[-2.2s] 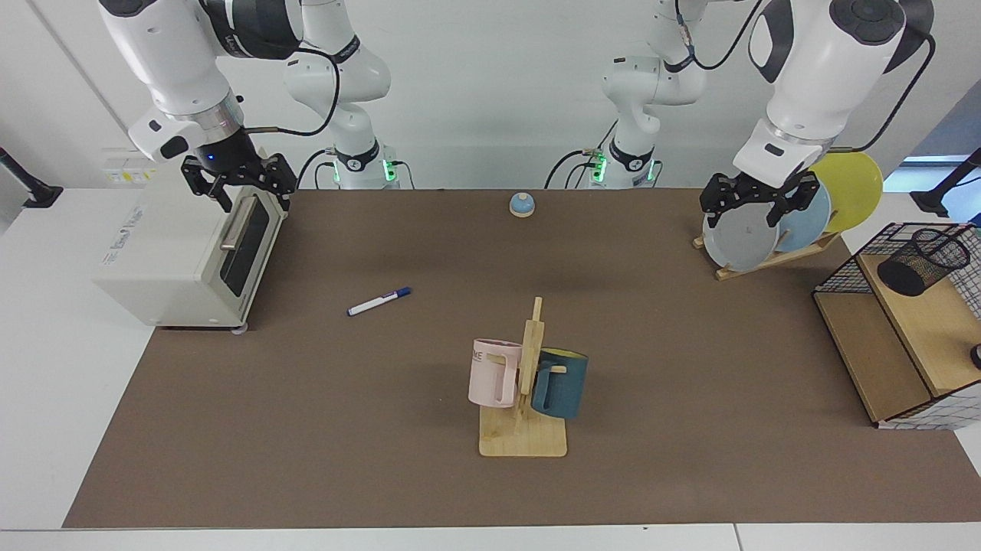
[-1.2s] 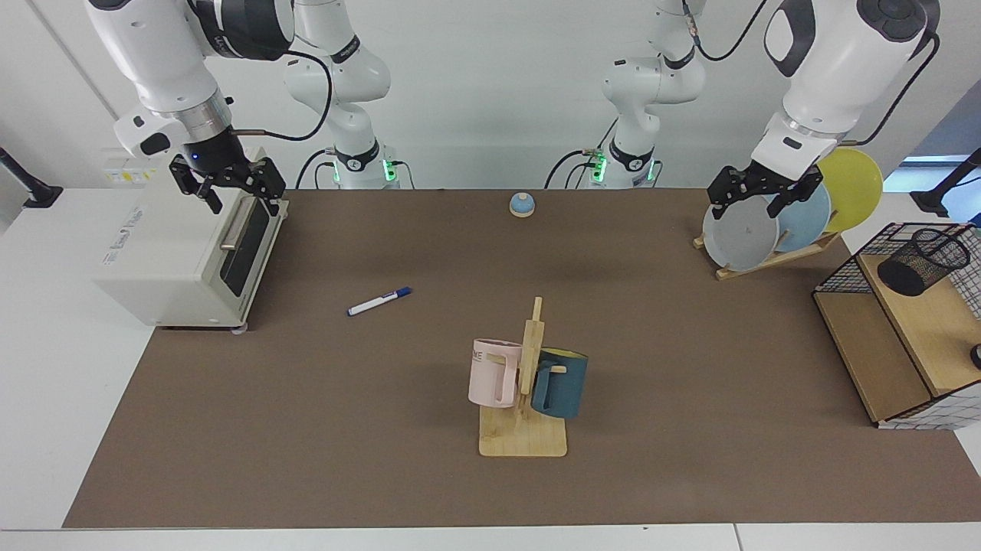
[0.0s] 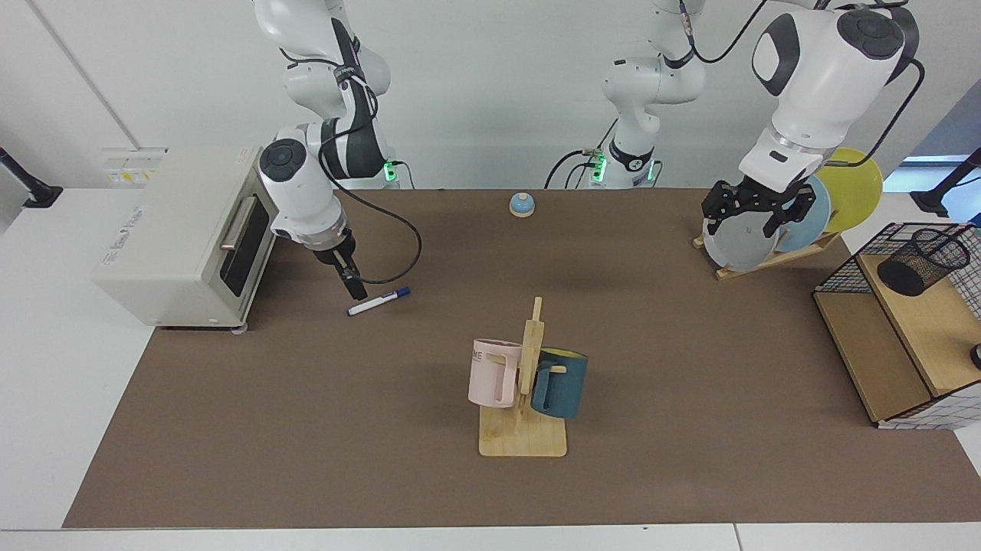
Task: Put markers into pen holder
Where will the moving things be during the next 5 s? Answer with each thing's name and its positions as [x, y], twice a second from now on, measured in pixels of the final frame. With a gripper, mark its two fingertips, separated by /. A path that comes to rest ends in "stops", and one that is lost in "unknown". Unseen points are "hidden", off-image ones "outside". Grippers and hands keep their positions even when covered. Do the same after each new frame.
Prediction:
white marker with blue cap: [379, 302] [379, 302] [379, 302] [379, 302] [390, 297] [435, 282] [510, 255] [560, 233] [589, 222] stops
robot's left gripper: [712, 232]/[765, 234] [708, 239]/[760, 242] [706, 244]/[759, 249] [710, 246]/[765, 255] [709, 239]/[760, 263] [703, 228]/[741, 261] [664, 219]/[685, 256] [630, 212]/[646, 250] [604, 205]/[618, 243] [594, 214]/[602, 236] [594, 222]/[597, 229]
robot's right gripper: [348, 266]/[362, 297] [349, 282]/[364, 312] [348, 294]/[361, 324] [352, 305]/[359, 320] [359, 306]/[361, 312] [414, 295]/[416, 301] [499, 262]/[500, 268] [546, 244]/[547, 250] [562, 236]/[563, 242] stops

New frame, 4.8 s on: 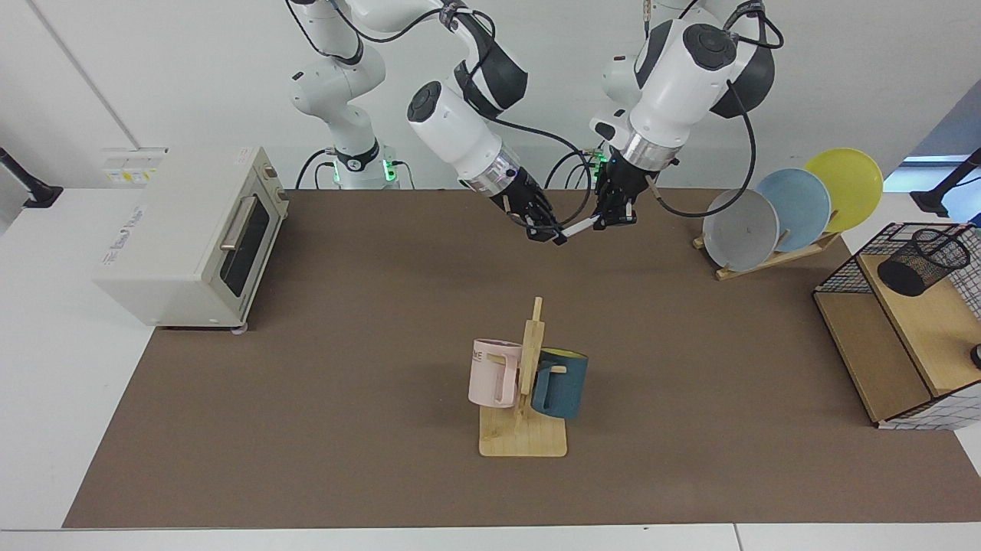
white marker with blue cap: [589, 222] [590, 223] [645, 237] [768, 245] [824, 236] [945, 215] [977, 220] [970, 227] [961, 247] [952, 258] [946, 265]
robot's left gripper: [594, 222]/[597, 229] [601, 224]/[603, 230] [686, 235]/[690, 242] [779, 235]/[786, 241] [881, 212]/[889, 217] [973, 199]/outside outside outside outside [975, 246]/[979, 254] [963, 228]/outside
robot's right gripper: [562, 236]/[563, 242] [557, 227]/[560, 250] [462, 243]/[481, 272] [321, 259]/[357, 276] [239, 252]/[292, 252] [242, 217]/[296, 216] stops

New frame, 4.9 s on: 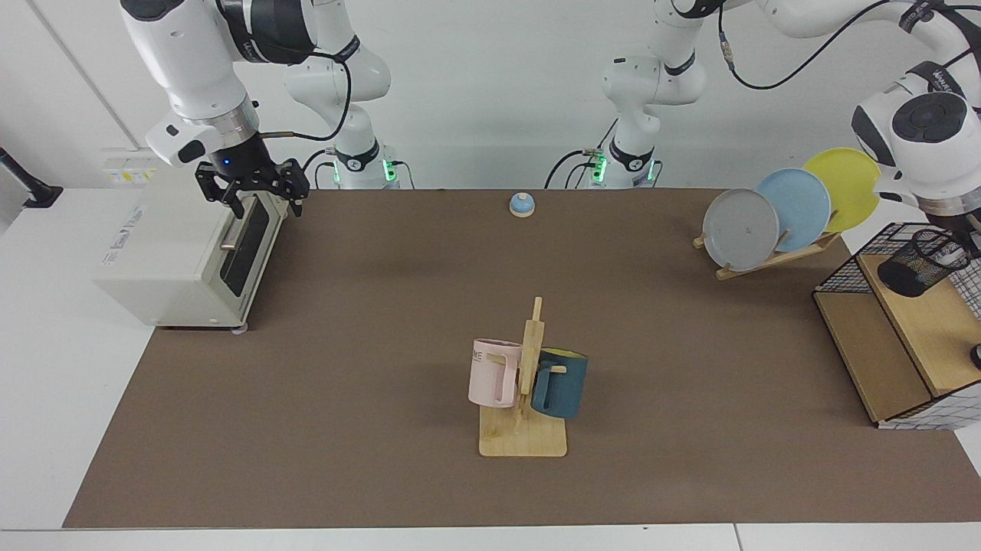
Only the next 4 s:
robot's left gripper: [963, 233]/outside [958, 227]/outside [874, 249]/[914, 284] [797, 256]/[829, 293] [753, 255]/[803, 279] [727, 262]/[779, 270] [723, 248]/[775, 245] [714, 214]/[765, 211] [711, 206]/[761, 203]

